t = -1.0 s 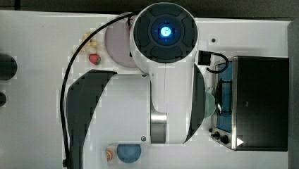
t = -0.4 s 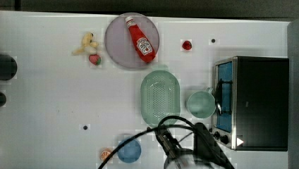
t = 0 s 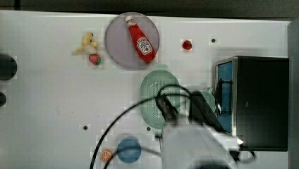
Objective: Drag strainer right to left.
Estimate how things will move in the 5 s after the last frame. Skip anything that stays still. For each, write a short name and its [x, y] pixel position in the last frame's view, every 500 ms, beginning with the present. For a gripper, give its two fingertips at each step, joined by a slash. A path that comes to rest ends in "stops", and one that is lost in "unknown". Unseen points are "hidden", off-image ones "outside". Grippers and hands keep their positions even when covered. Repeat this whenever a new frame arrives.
green oval strainer: [160, 98] [160, 98] [160, 98] [159, 98] [155, 96] [146, 97] [128, 99] [115, 99] [103, 99] [85, 94] [70, 97]
gripper: [182, 131]/[165, 103] [162, 120]/[153, 100] [158, 111]/[154, 92] [152, 109]/[149, 90] [144, 112]/[144, 93] [132, 109]/[131, 90] [113, 113]/[114, 94] [100, 113]/[99, 94] [90, 108]/[91, 90] [76, 105]/[79, 86] [57, 108]/[59, 89]

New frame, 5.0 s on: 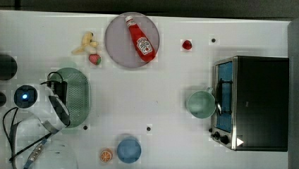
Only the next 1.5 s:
gripper: [57, 108]/[58, 90] [61, 113]/[61, 94] [72, 106]/[66, 83] [116, 96]/[104, 67]

